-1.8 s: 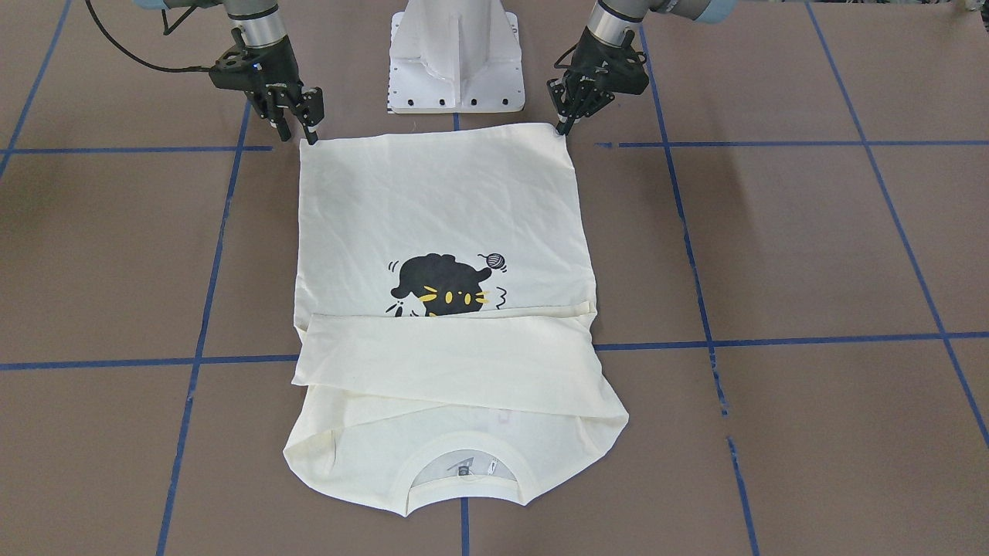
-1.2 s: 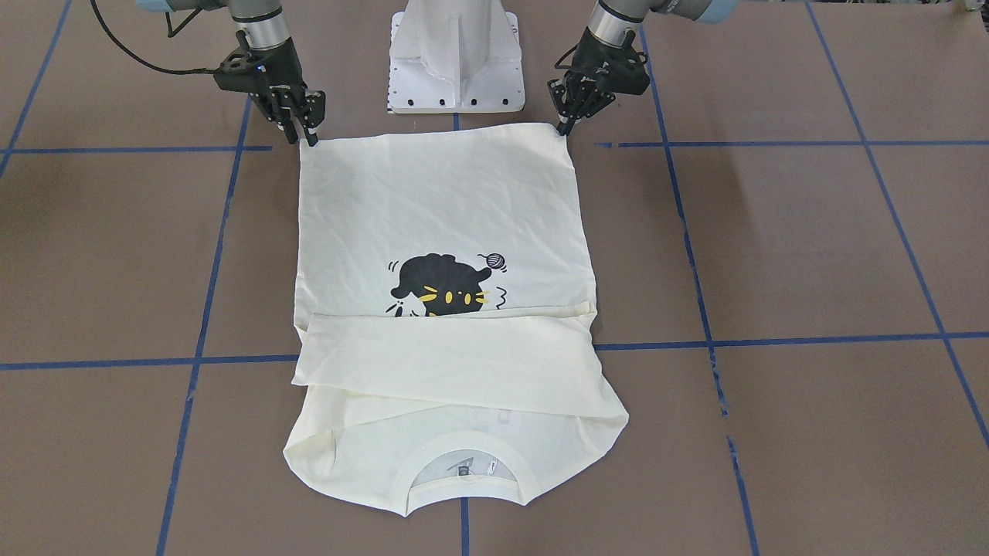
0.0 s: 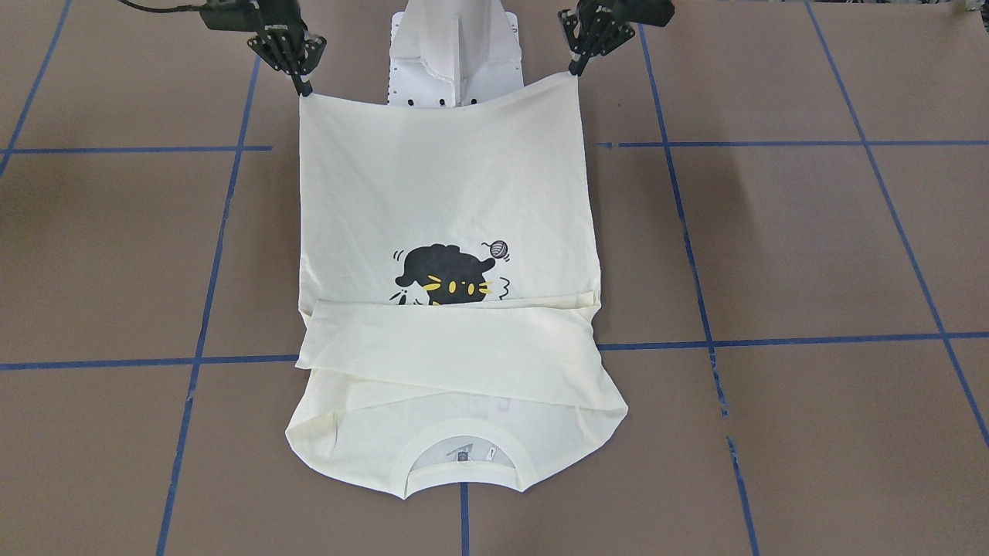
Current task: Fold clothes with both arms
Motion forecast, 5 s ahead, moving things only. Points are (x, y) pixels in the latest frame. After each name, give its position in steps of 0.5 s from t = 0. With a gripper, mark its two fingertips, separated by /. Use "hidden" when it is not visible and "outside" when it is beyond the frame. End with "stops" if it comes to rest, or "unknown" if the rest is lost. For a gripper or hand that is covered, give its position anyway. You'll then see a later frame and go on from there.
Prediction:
white T-shirt with cat print: (450, 290) (458, 291) (467, 292) (476, 293) (476, 298) (476, 297) (477, 299) stops
robot's left gripper: (573, 78)/(573, 78) (605, 10)/(604, 10) (625, 106)/(624, 106) (641, 222)/(640, 221) (653, 277)/(652, 277) (656, 333)/(655, 333) (655, 340)/(655, 340) (659, 337)/(643, 336) (670, 282)/(613, 272) (648, 227)/(604, 218) (615, 209)/(586, 204)
robot's right gripper: (307, 97)/(307, 97) (290, 36)/(289, 36) (310, 96)/(309, 96) (320, 231)/(318, 230) (318, 315)/(317, 315) (313, 352)/(312, 352) (309, 360)/(308, 360) (324, 364)/(294, 358) (343, 356)/(281, 349) stops

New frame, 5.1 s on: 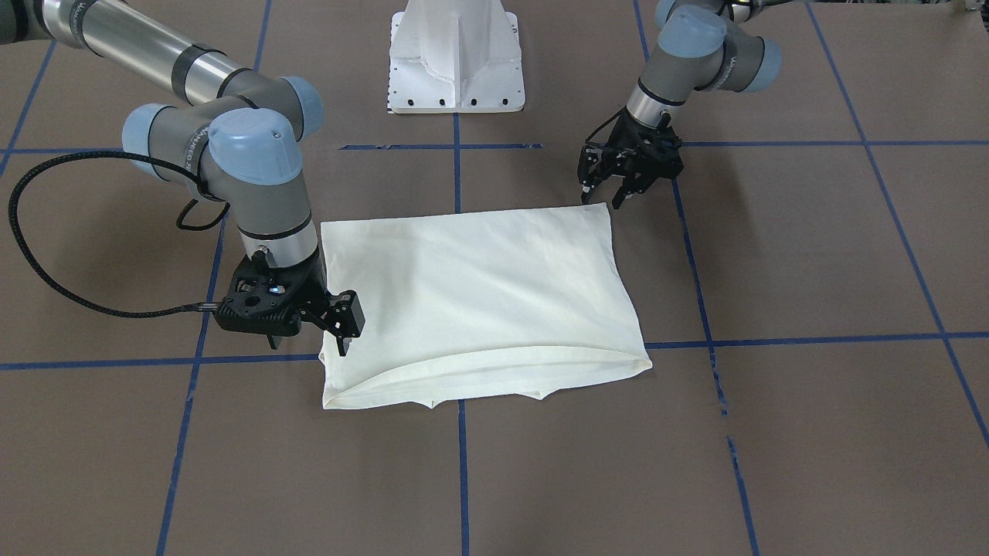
white T-shirt with cat print: (479, 304) (479, 304) (479, 304) (487, 312) (517, 344) (547, 375) (559, 388) stops
robot's left gripper: (613, 208)/(584, 203) (606, 209)/(581, 205) (595, 209)/(591, 208) (603, 214)/(602, 214) (666, 280)/(665, 279) (709, 416)/(708, 416) (721, 485)/(716, 485) (754, 463)/(692, 453) (757, 449)/(692, 437) stops
robot's right gripper: (343, 352)/(281, 346) (343, 352)/(281, 346) (342, 352)/(280, 346) (342, 352)/(280, 346) (343, 353)/(281, 346) (344, 353)/(282, 346) (355, 345)/(293, 339) (418, 320)/(363, 309) (457, 341)/(408, 324) (458, 362)/(417, 349) (462, 360)/(436, 352)

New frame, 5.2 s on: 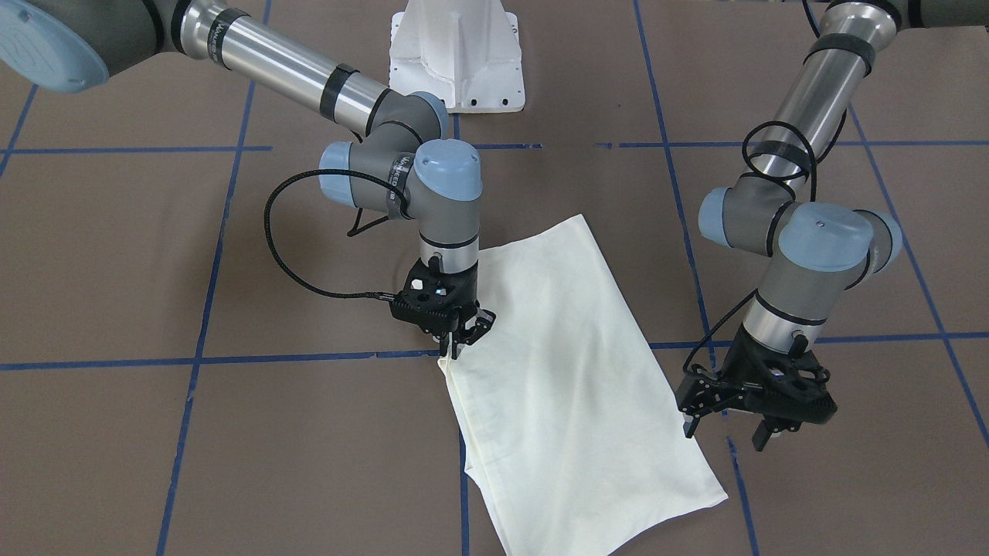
white T-shirt with cat print: (561, 391) (561, 389) (528, 374) (491, 357) (454, 340) stops
robot's left gripper: (753, 447)/(689, 434) (750, 445)/(686, 432) (731, 435)/(668, 423) (696, 398)/(638, 385) (649, 357)/(595, 345) (591, 257)/(546, 246) (554, 206)/(523, 201) (538, 200)/(520, 198) (528, 191)/(510, 189) (519, 190)/(512, 189) (530, 191)/(509, 190)
robot's right gripper: (456, 356)/(446, 354) (452, 349)/(449, 348) (405, 301)/(402, 300) (364, 268)/(362, 268) (374, 254)/(347, 252) (376, 222)/(322, 221) stops

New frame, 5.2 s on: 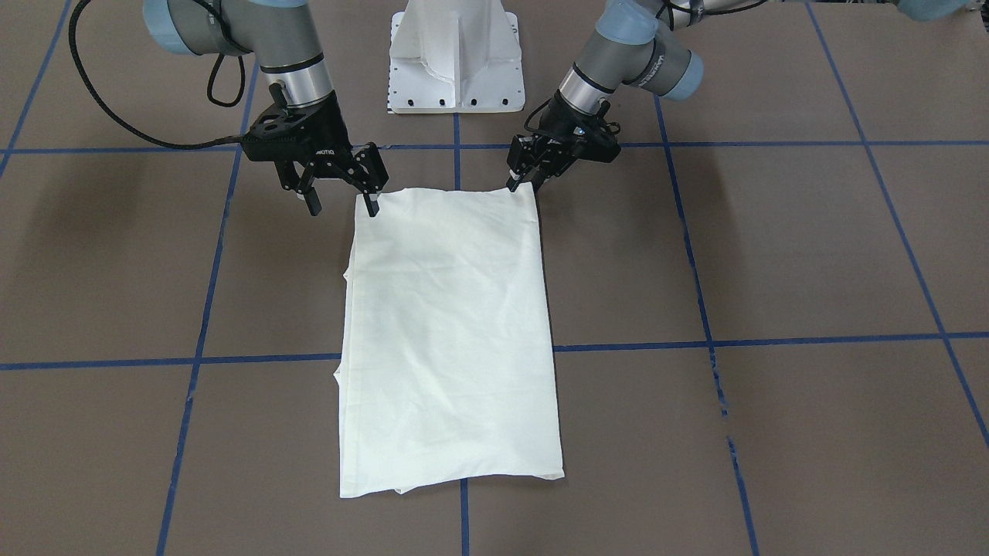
robot's right gripper: (373, 215)/(320, 215) (373, 215)/(320, 215) (373, 216)/(320, 215) (375, 216)/(324, 213) (396, 197)/(355, 184) (406, 197)/(376, 182) (416, 206)/(387, 189) (424, 212)/(393, 194) (423, 217)/(392, 198) (428, 220)/(398, 202) (422, 221)/(410, 213)

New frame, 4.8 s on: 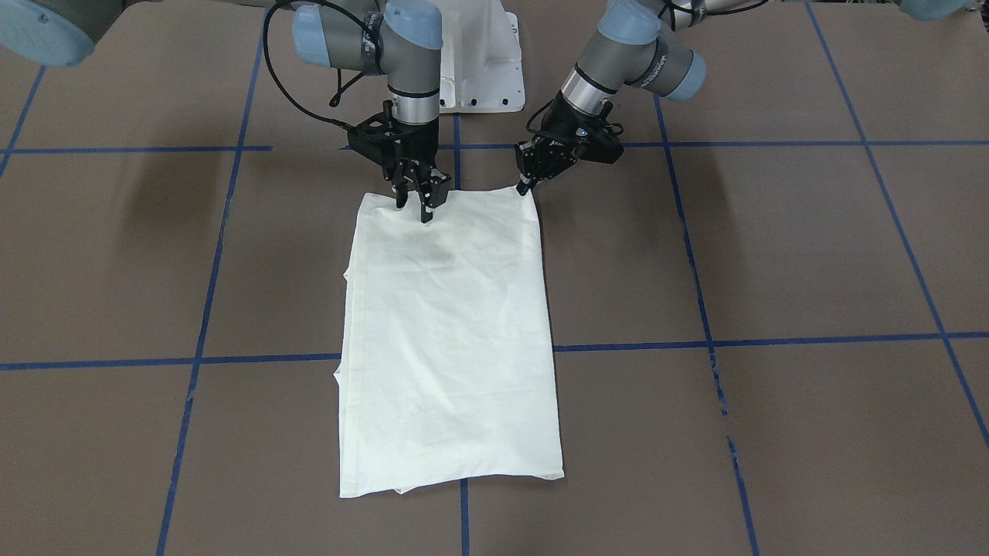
white T-shirt with cat print: (450, 338) (451, 336) (449, 299) (443, 225) (440, 236) (439, 247) (439, 262) (439, 271) stops
robot's left gripper: (521, 195)/(520, 195) (520, 194)/(519, 194) (516, 160)/(515, 159) (530, 82)/(528, 81) (519, 112)/(518, 112) (525, 167)/(524, 167) (534, 227)/(532, 227) (525, 266)/(524, 266) (524, 283)/(522, 283) (532, 275)/(501, 277) (558, 253)/(503, 247)
robot's right gripper: (427, 221)/(403, 207) (416, 222)/(413, 221) (415, 192)/(412, 191) (399, 98)/(396, 97) (396, 131)/(393, 130) (397, 192)/(394, 191) (401, 236)/(398, 234) (397, 270)/(394, 269) (394, 282)/(391, 280) (411, 292)/(381, 280) (443, 263)/(390, 252)

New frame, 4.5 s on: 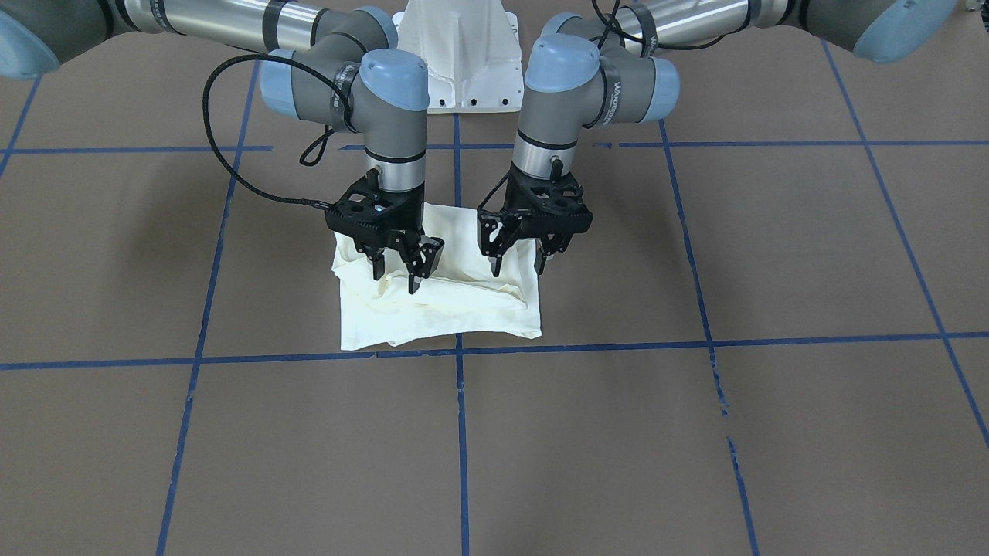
robot's left gripper: (534, 274)/(499, 275) (559, 253)/(503, 247) (562, 252)/(506, 246) (563, 252)/(507, 246) (557, 251)/(503, 243) (544, 252)/(496, 235) (521, 235)/(477, 215) (511, 224)/(468, 204) (508, 222)/(479, 208) (522, 232)/(479, 208) (529, 250)/(489, 221)
robot's right gripper: (412, 291)/(382, 279) (443, 261)/(391, 251) (433, 273)/(380, 265) (388, 339)/(334, 323) (353, 395)/(297, 372) (370, 392)/(312, 374) (371, 389)/(313, 371) stops

